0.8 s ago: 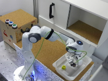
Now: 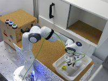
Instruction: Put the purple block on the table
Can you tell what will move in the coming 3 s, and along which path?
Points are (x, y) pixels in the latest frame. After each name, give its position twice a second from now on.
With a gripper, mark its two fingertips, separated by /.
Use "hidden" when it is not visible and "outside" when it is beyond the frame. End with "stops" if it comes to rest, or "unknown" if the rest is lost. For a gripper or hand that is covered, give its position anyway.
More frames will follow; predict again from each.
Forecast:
purple block: (74, 65) (74, 65) (74, 64) (74, 64) (75, 61) (74, 54) (73, 50)
gripper: (76, 65)/(74, 59) (76, 65)/(74, 59) (76, 65)/(74, 60) (75, 64)/(74, 61) (76, 61)/(75, 59) (75, 52)/(73, 51) (68, 45)/(66, 44)

